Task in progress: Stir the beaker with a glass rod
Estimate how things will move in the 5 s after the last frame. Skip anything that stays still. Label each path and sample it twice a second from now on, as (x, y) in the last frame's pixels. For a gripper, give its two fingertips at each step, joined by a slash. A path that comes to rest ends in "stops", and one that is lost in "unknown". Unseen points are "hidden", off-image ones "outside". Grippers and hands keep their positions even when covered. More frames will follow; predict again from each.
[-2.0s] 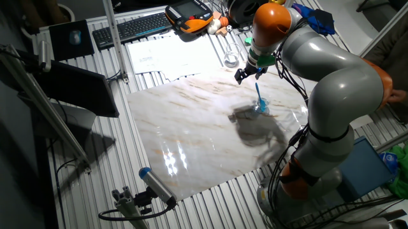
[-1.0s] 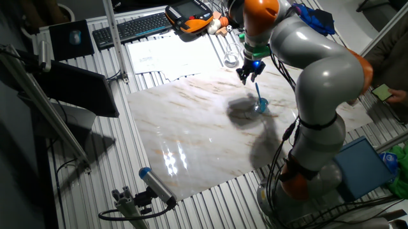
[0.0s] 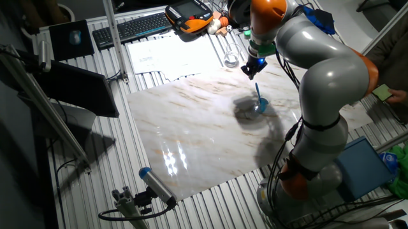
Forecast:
gripper: (250, 78)/(250, 78) (250, 76)/(250, 76) (251, 76)/(251, 76) (251, 77)/(254, 77) (250, 82)/(256, 81) (252, 85)/(258, 84) (252, 86)/(257, 85) (253, 86)/(258, 85) (254, 86)/(259, 85) stops

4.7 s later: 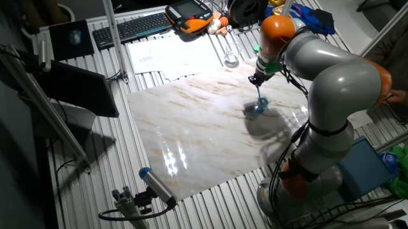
gripper: (256, 86)/(257, 85) (256, 85)/(258, 85) (258, 85)/(259, 84) (260, 84)/(261, 83) (263, 83)/(264, 82) stops

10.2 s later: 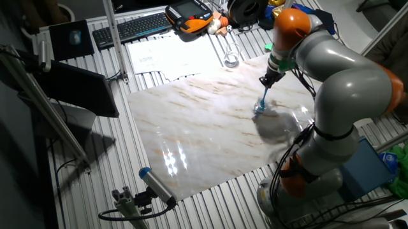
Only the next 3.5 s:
gripper: (266, 88)/(268, 87) (266, 86)/(267, 85) (267, 89)/(269, 89) (265, 87)/(266, 86) (264, 87)/(268, 86) (260, 86)/(265, 85) (259, 86)/(261, 85) (257, 86)/(257, 86)

